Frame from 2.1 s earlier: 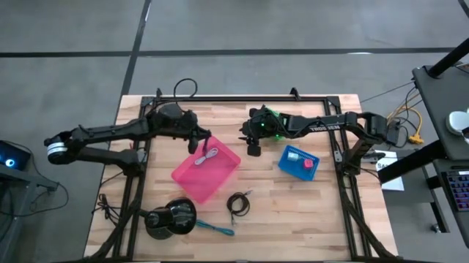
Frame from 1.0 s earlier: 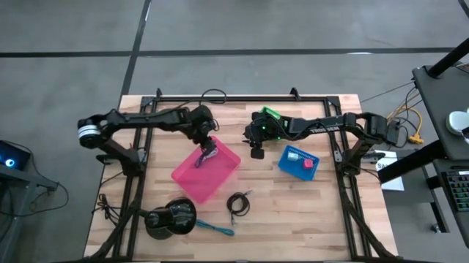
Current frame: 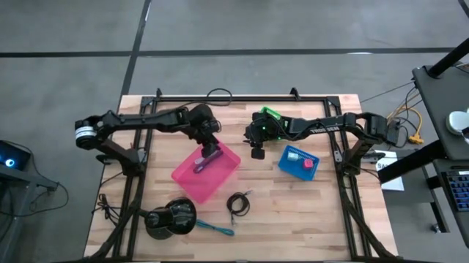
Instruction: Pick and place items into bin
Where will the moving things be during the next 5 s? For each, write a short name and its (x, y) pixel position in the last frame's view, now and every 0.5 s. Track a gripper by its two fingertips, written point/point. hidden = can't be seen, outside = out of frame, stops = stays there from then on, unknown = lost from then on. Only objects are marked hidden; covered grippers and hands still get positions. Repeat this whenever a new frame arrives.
robot's left gripper: (220, 142)/(221, 147) (219, 147)/(219, 153) (208, 151)/(207, 157) (196, 156)/(195, 163) (195, 156)/(193, 163) (199, 158)/(197, 165) (197, 157)/(196, 163) (198, 157)/(196, 164) (198, 157)/(196, 164) (198, 157)/(197, 164) (203, 155)/(201, 162)
robot's right gripper: (243, 141)/(244, 137) (244, 141)/(244, 137) (239, 158)/(239, 154) (241, 187)/(240, 183) (249, 209)/(243, 199) (247, 214)/(242, 204) (243, 213)/(237, 204) (245, 213)/(240, 205) (245, 208)/(245, 208) (244, 206)/(243, 206) (238, 209)/(238, 209)

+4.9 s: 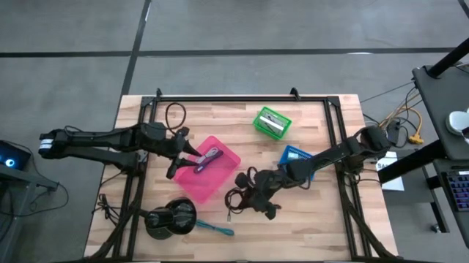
black coiled cable: (235, 201) (233, 198) (232, 195) (230, 190) (229, 187) (228, 182) (228, 180) (226, 177) (224, 173) (226, 167) (227, 150)
robot's left gripper: (201, 155)/(199, 162) (210, 168)/(206, 175) (217, 173)/(212, 180) (223, 173)/(216, 184) (230, 172)/(222, 185) (231, 169)/(227, 176) (229, 173)/(229, 173) (222, 172)/(222, 173) (222, 164)/(222, 165) (224, 157)/(223, 157) (223, 142)/(223, 143)
robot's right gripper: (239, 208)/(239, 208) (237, 205)/(237, 205) (238, 204)/(238, 203) (236, 197)/(236, 197) (234, 194)/(234, 194) (232, 190)/(232, 190) (232, 190)/(232, 190) (239, 185)/(237, 182) (251, 178)/(249, 172) (250, 173)/(249, 169) (249, 167)/(249, 164)

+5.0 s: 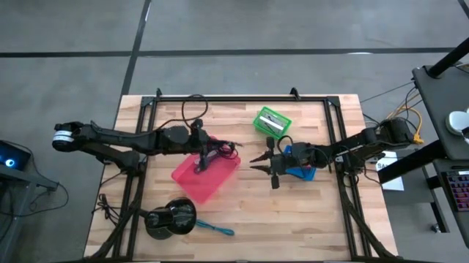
black coiled cable: (227, 150) (217, 148) (207, 156) (199, 167) (195, 169) stops
robot's left gripper: (223, 142)/(223, 143) (212, 141)/(212, 142) (203, 156)/(203, 156) (199, 163)/(200, 164) (194, 165)/(197, 166) (196, 167)/(199, 171) (222, 156)/(223, 162) (231, 151)/(230, 159) (232, 149)/(231, 157) (231, 168)/(228, 176) (231, 181)/(230, 189)
robot's right gripper: (249, 167)/(249, 164) (249, 158)/(248, 155) (249, 156)/(249, 153) (250, 156)/(249, 154) (250, 157)/(249, 154) (250, 157)/(250, 154) (250, 157)/(250, 154) (250, 157)/(250, 154) (256, 182)/(255, 179) stops

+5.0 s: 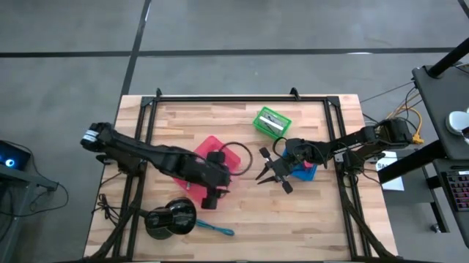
robot's left gripper: (231, 181)/(230, 189) (230, 199)/(230, 207) (228, 209)/(227, 217) (226, 216)/(226, 224) (220, 220)/(219, 228) (220, 224)/(219, 232) (221, 225)/(219, 232) (220, 225)/(218, 233) (219, 226)/(218, 230) (222, 228)/(222, 229) (235, 205)/(235, 206)

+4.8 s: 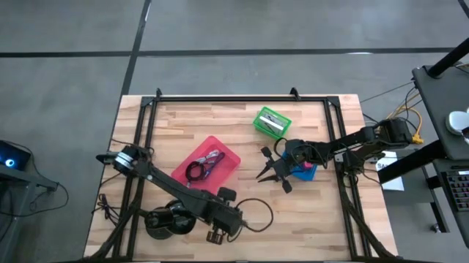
teal bundled cable: hidden (228, 183) (213, 169) stops
robot's left gripper: (231, 221)/(231, 221) (231, 181)/(231, 181) (216, 162)/(216, 163) (216, 160)/(217, 162) (233, 147)/(235, 156) (207, 144)/(207, 153) (185, 149)/(185, 158) stops
robot's right gripper: (257, 181)/(256, 179) (257, 181)/(255, 179) (257, 181)/(255, 179) (257, 181)/(255, 179) (257, 181)/(255, 179) (257, 181)/(255, 179) (257, 181)/(255, 179) (255, 179)/(254, 177) (269, 166)/(269, 163) (291, 156)/(291, 154) (295, 159)/(295, 157)

